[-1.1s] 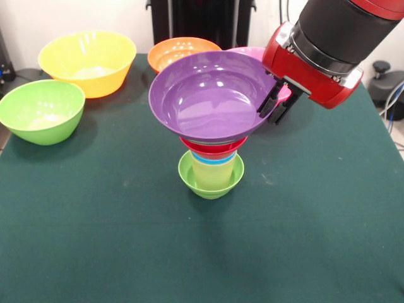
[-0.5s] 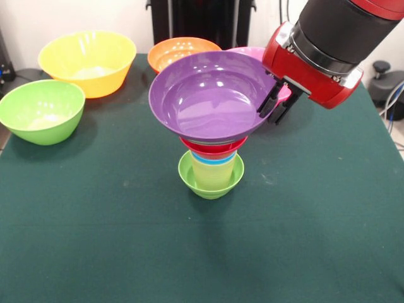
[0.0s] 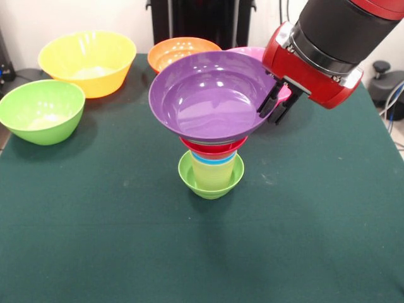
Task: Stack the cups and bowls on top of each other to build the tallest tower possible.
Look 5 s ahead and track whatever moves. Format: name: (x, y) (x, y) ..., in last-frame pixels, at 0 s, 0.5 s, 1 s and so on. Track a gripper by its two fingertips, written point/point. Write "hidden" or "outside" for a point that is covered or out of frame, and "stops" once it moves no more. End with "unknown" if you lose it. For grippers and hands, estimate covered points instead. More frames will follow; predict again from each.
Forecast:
gripper: (269, 120)/(269, 120) (270, 119)/(270, 119) (270, 113)/(270, 113) (267, 111)/(267, 111) (267, 113)/(267, 113) (267, 113)/(267, 113) (267, 113)/(267, 113) (273, 117)/(261, 109) (279, 122)/(254, 105) (279, 122)/(254, 105) (283, 117)/(256, 99)

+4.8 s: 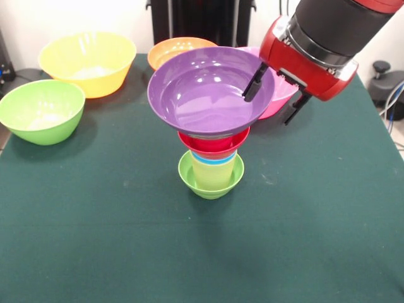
gripper: (279, 121)/(253, 104) (292, 109)/(264, 91) (306, 94)/(277, 75) (322, 57)/(292, 36) (359, 35)/(328, 15) (374, 40)/(344, 22) (361, 63)/(332, 47) (333, 86)/(307, 71) (314, 99)/(290, 86) (318, 92)/(296, 80) (332, 80)/(312, 70)

